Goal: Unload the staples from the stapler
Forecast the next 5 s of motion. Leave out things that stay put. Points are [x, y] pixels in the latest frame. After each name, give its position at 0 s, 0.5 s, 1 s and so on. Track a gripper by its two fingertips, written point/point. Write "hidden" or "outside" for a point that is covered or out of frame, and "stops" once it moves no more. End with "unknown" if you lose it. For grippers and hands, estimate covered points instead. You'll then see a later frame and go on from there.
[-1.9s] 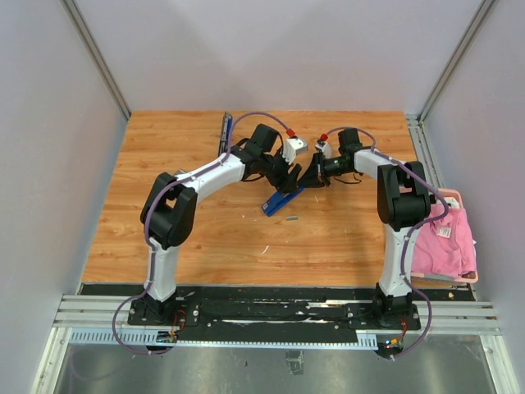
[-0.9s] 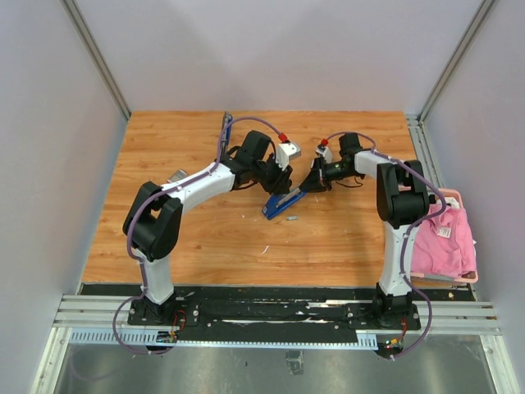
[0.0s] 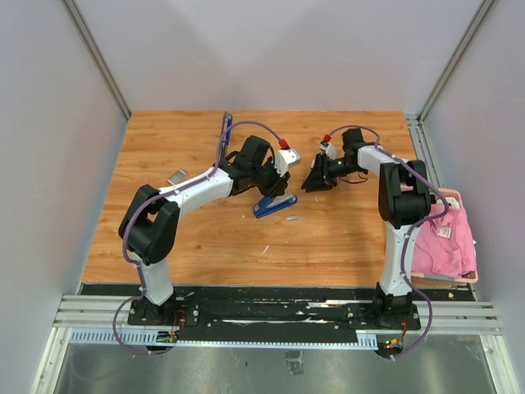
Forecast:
robot's left gripper: [281, 186]/[284, 192] [280, 188]/[283, 195] [280, 188]/[284, 195] [281, 189]/[284, 196] [282, 191]/[285, 198] [281, 192]/[283, 198] [276, 187]/[279, 193] [267, 185]/[271, 191] [253, 191]/[257, 197] [242, 202]/[245, 209] [236, 208]/[240, 214]
robot's right gripper: [302, 188]/[306, 190] [293, 194]/[298, 197] [292, 193]/[296, 197] [287, 199]/[290, 203] [286, 200]/[288, 203] [286, 200]/[287, 202] [288, 197]/[289, 200] [292, 196]/[293, 198] [298, 193]/[299, 196] [300, 192]/[302, 194] [302, 190]/[303, 193]

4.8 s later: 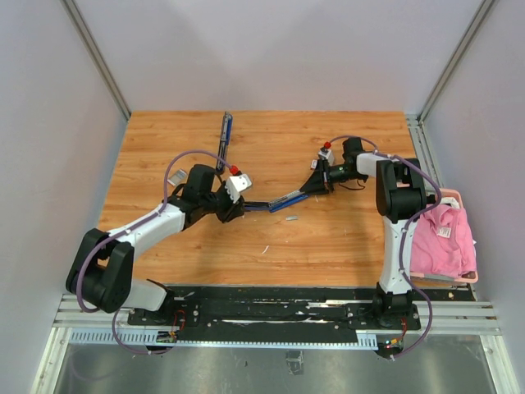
blue stapler: [276, 203] [277, 201] [279, 200] [280, 198] [279, 198] [277, 199] [277, 196] [276, 192] [275, 191] [274, 196] [273, 200]
robot's left gripper: [239, 206]/[242, 212] [234, 209]/[238, 216] [219, 212]/[226, 221] [217, 208]/[227, 223] [237, 188]/[248, 208] [255, 188]/[263, 204] [259, 194]/[265, 208] [263, 192]/[267, 205] [270, 190]/[272, 200] [273, 194]/[273, 201] [277, 198]/[277, 202]
robot's right gripper: [302, 190]/[303, 193] [302, 190]/[303, 192] [310, 186]/[311, 188] [311, 185]/[312, 187] [310, 184]/[312, 186] [307, 182]/[309, 183] [307, 179]/[308, 180] [307, 172]/[307, 173] [304, 174]/[304, 174] [301, 179]/[301, 179] [301, 179]/[301, 180]

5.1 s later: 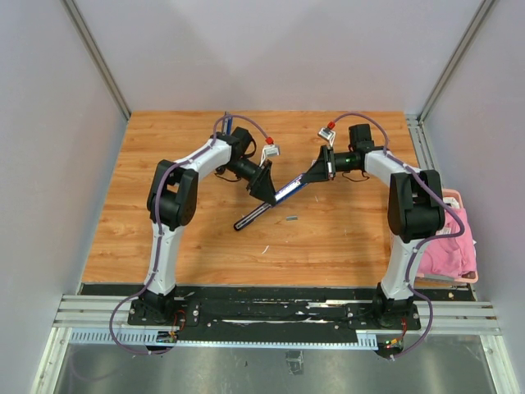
blue stapler: [273, 201] [272, 202] [269, 202] [264, 201] [259, 207] [260, 210] [260, 210] [260, 210] [260, 210] [258, 207] [255, 202]
robot's left gripper: [277, 200]/[276, 204] [276, 202]/[275, 205] [274, 200]/[274, 204] [269, 199]/[271, 203] [265, 199]/[265, 199] [260, 196]/[260, 196] [253, 192]/[259, 201] [260, 197]/[266, 211] [264, 201]/[270, 215] [263, 203]/[266, 210] [259, 198]/[264, 205]
robot's right gripper: [301, 180]/[301, 180] [300, 181]/[300, 181] [300, 179]/[300, 179] [300, 182]/[301, 183] [302, 186]/[305, 188] [305, 185]/[309, 185] [310, 182]/[316, 179] [322, 169]/[330, 164] [329, 171]/[336, 168] stops

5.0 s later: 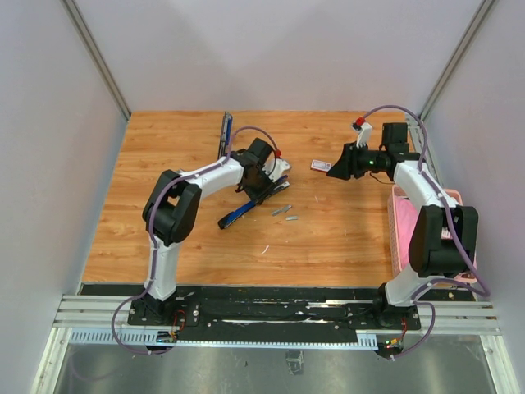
blue stapler: [255, 202] [266, 196] [269, 194] [267, 190] [265, 190] hidden [264, 187] [264, 187] [263, 188] [257, 192] [253, 194]
robot's left gripper: [258, 197]/[262, 203] [261, 194]/[265, 196] [263, 196]/[267, 196] [262, 195]/[265, 194] [261, 195]/[264, 193] [259, 193]/[262, 191] stops
robot's right gripper: [328, 173]/[334, 171] [324, 176]/[330, 173] [291, 193]/[295, 185] [278, 211]/[281, 200] [268, 219]/[273, 208] [258, 220]/[262, 210] [239, 222]/[243, 211] [250, 194]/[262, 176] [258, 213]/[270, 197] [241, 230]/[250, 217] [231, 229]/[240, 215]

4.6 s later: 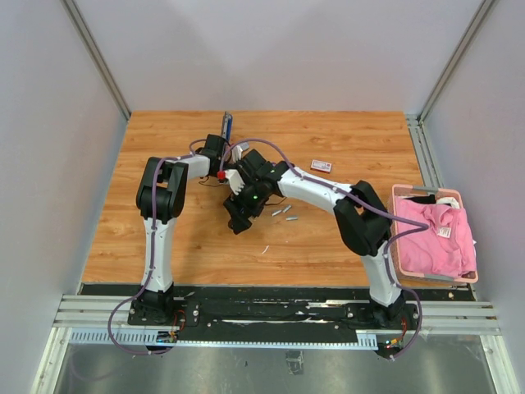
blue stapler: [255, 194] [252, 194] [250, 194] [247, 194] [247, 194] [247, 194] [247, 194] [248, 193] [250, 191] [255, 188] [266, 178]
silver staple strip: [276, 213] [276, 213] [276, 213] [276, 213] [276, 213] [276, 213] [276, 213] [276, 213] [276, 213] [280, 212] [292, 211]
silver staple strip: [287, 209] [287, 209] [287, 209] [287, 209] [287, 209] [287, 209] [287, 209] [287, 209] [287, 209] [290, 207] [299, 203]
robot's left gripper: [259, 193]/[262, 191] [256, 192]/[259, 189] [253, 191]/[259, 186] [249, 186]/[258, 181] [242, 180]/[255, 177] [214, 164]/[231, 167] [169, 185]/[190, 190] stops
robot's right gripper: [235, 232]/[244, 219] [233, 226]/[242, 212] [259, 187]/[272, 180] [259, 191]/[273, 186] [268, 183]/[284, 178] [254, 185]/[272, 178] [242, 182]/[263, 178] [244, 188]/[265, 184] [246, 189]/[261, 186] [253, 183]/[261, 181] [263, 172]/[269, 171]

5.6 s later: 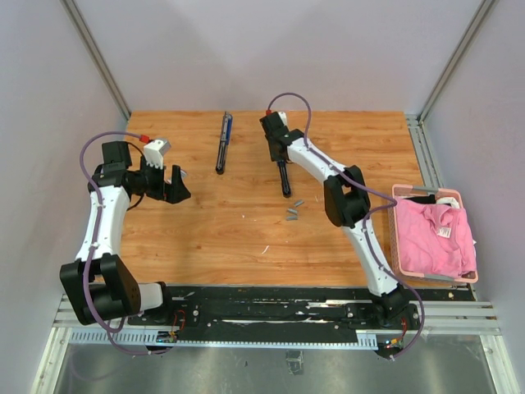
blue stapler: [281, 163] [302, 152] [310, 149] stops
small grey staple tray: [176, 177] [176, 177] [176, 177] [176, 177] [176, 177] [176, 177] [176, 177] [176, 177] [187, 183] [209, 193] [230, 203]
robot's left gripper: [169, 187]/[190, 194] [170, 188]/[190, 195] [170, 188]/[191, 195] [156, 174]/[180, 181] [148, 155]/[168, 159] [155, 166]/[170, 169] [164, 171]/[175, 174] [168, 174]/[173, 175] [173, 177]/[173, 177] [190, 191]/[190, 191] [226, 200]/[226, 200]
robot's right gripper: [280, 157]/[285, 156] [307, 143]/[312, 143] [306, 141]/[318, 140] [316, 120]/[343, 111] [322, 180]/[342, 162] [320, 178]/[339, 161] [319, 178]/[338, 161] [319, 178]/[338, 161] [319, 178]/[338, 161] [319, 178]/[337, 161] [317, 181]/[334, 163]

